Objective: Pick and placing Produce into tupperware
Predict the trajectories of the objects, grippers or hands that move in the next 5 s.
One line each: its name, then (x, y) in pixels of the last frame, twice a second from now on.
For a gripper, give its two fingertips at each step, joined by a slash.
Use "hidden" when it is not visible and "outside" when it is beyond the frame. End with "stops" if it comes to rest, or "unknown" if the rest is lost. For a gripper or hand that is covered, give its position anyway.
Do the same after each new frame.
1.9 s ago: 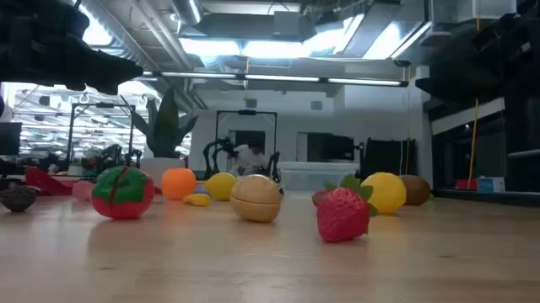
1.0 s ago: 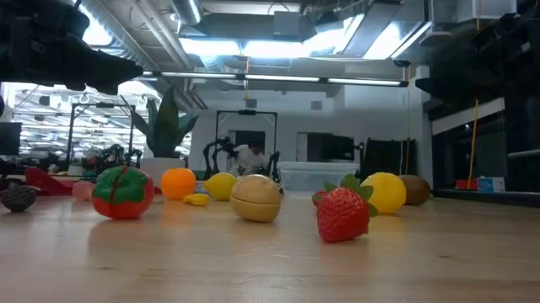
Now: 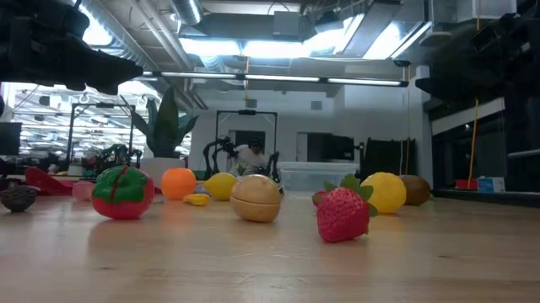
robot's left gripper: (142, 72)/(134, 68) (142, 72)/(134, 68) (142, 72)/(134, 68) (142, 72)/(134, 68) (143, 78)/(136, 73) (164, 77)/(161, 73) (195, 71)/(195, 67) (201, 104)/(203, 102) stops
robot's right gripper: (433, 69)/(416, 84) (433, 69)/(416, 84) (433, 69)/(416, 84) (433, 68)/(416, 84) (425, 78)/(412, 94) (412, 61)/(403, 75) (393, 57)/(392, 70) (392, 92)/(399, 93) (407, 103)/(409, 105) (412, 140)/(411, 136) (421, 159)/(419, 156)

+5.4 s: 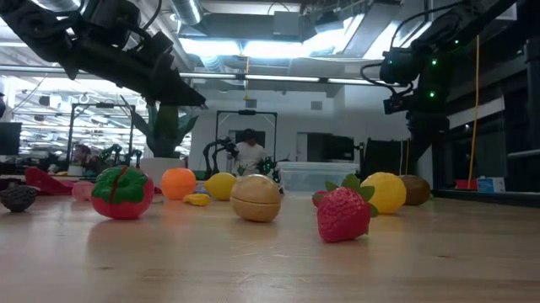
robot's right gripper: (413, 160)/(413, 157) (400, 153)/(400, 149) (400, 153)/(402, 150) (400, 154)/(402, 149) (407, 156)/(404, 151) (417, 159)/(409, 156) (416, 180)/(407, 176) (414, 180)/(406, 176) (410, 178)/(402, 176) (407, 178)/(399, 175) (404, 177)/(400, 175)

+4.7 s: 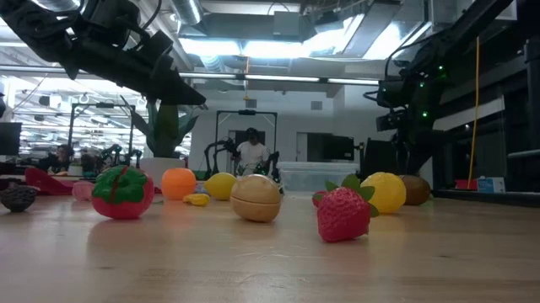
green toy leaf: (413, 194) (413, 194) (414, 194) (415, 194) (418, 194) (416, 193) hidden (381, 159) (371, 148) (368, 119) (364, 87)
robot's right gripper: (407, 178)/(399, 175) (402, 176)/(398, 174) (411, 188)/(404, 184) (420, 203)/(411, 198) (421, 202)/(415, 199) (414, 200)/(412, 198) (397, 189)/(397, 189) (380, 162)/(381, 163) (370, 152)/(372, 155) (369, 102)/(371, 105) (360, 86)/(361, 90)

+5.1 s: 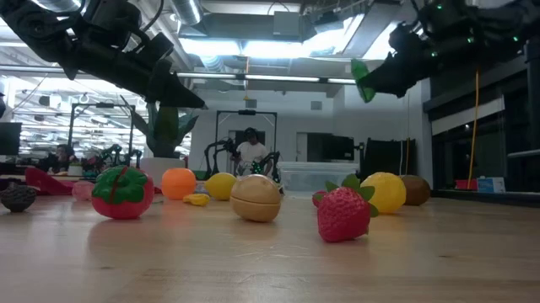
green toy leaf: (363, 81) (362, 73) (361, 71) (353, 86) (344, 94) (315, 100) (321, 114) (327, 119) (319, 139) (315, 163) (319, 181)
robot's right gripper: (356, 84)/(357, 88) (356, 77)/(354, 83) (355, 74)/(353, 80) (346, 87)/(347, 92) (335, 95)/(338, 100) (309, 105)/(313, 108) (319, 119)/(323, 121) (327, 124)/(331, 127) (320, 147)/(324, 149) (314, 167)/(318, 167) (324, 175)/(328, 175)

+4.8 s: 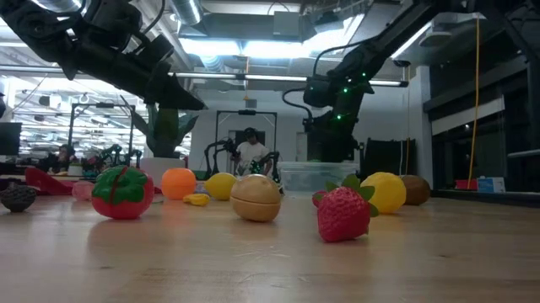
robot's left gripper: (200, 108)/(202, 107) (200, 108)/(202, 107) (200, 108)/(202, 107) (199, 104)/(201, 104) (200, 104)/(202, 103) (193, 120)/(193, 118) (177, 137)/(174, 133) (182, 130)/(178, 129) (185, 134)/(183, 136) (189, 148)/(188, 148) (182, 170)/(181, 171)
robot's right gripper: (324, 175)/(327, 175) (322, 175)/(328, 174) (319, 168)/(325, 168) (304, 123)/(309, 125) (322, 121)/(325, 122) (321, 117)/(323, 118) (321, 119)/(324, 119) (323, 123)/(326, 124) (328, 133)/(330, 133) stops

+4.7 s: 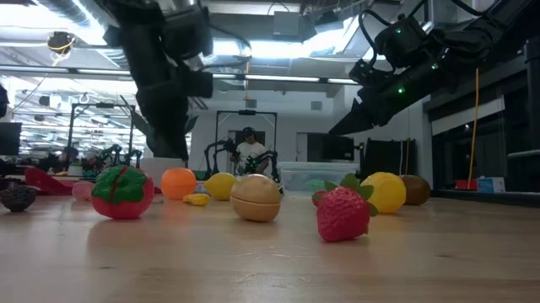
toy orange: (179, 183) (179, 183) (177, 183) (170, 184) (171, 184) (171, 184) (171, 184) (171, 184) (171, 184) (170, 184) (178, 161)
robot's left gripper: (185, 160)/(184, 159) (183, 172)/(181, 172) (182, 171)/(180, 171) (173, 173)/(170, 172) (175, 172)/(170, 172) (175, 172)/(171, 171) (169, 189)/(165, 191) (174, 192)/(170, 195) (173, 192)/(170, 195) (170, 193)/(167, 195) (183, 174)/(179, 174)

